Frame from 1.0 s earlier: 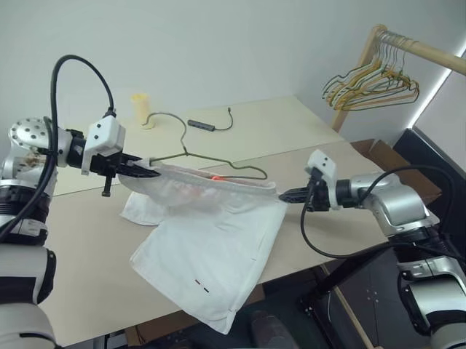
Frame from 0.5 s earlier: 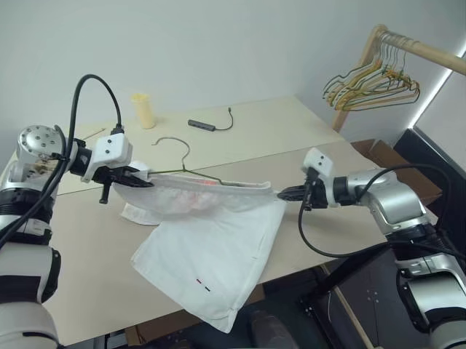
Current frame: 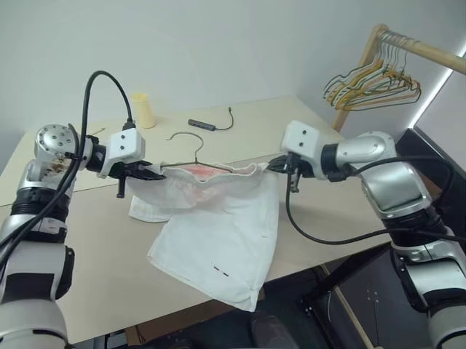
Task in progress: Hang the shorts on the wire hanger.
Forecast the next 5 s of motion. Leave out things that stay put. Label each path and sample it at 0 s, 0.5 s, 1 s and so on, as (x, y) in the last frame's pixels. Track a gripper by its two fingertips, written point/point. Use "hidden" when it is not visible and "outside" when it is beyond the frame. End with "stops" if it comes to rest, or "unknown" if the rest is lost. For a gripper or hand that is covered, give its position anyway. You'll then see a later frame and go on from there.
white shorts: (215, 227) (216, 225) (219, 222) (221, 222) (224, 228) (224, 226) (245, 210) (295, 196) (349, 178) (374, 171) (379, 175)
green wire hanger: (197, 167) (202, 167) (204, 162) (205, 163) (209, 167) (212, 164) (262, 146) (346, 133) (397, 127) hidden hidden
left gripper: (167, 177)/(164, 172) (173, 178)/(170, 173) (175, 174)/(172, 169) (176, 175)/(173, 169) (179, 178)/(175, 172) (181, 174)/(179, 153) (190, 144)/(175, 112) (204, 138)/(188, 106) (209, 140)/(193, 109) (212, 139)/(196, 109) (216, 144)/(200, 113)
right gripper: (265, 168)/(267, 164) (255, 167)/(257, 163) (252, 177)/(256, 157) (248, 180)/(253, 160) (245, 181)/(248, 174) (247, 180)/(250, 174) (285, 173)/(287, 168) (340, 165)/(342, 160) (394, 150)/(397, 146) (427, 138)/(430, 134) outside

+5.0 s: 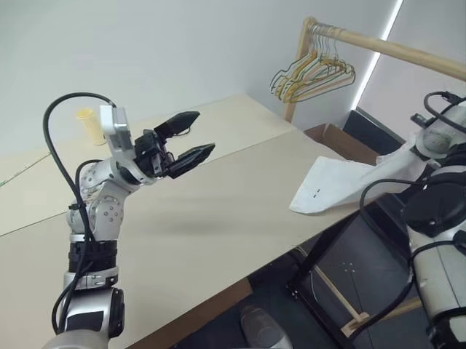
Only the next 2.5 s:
white shorts: (379, 175) (379, 178) (383, 180) (399, 199) (419, 220) (438, 241)
left gripper: (216, 144)/(200, 113) (218, 151)/(204, 117) (213, 151)/(198, 116) (204, 169)/(188, 137) (198, 194)/(179, 164) (191, 219)/(171, 192)

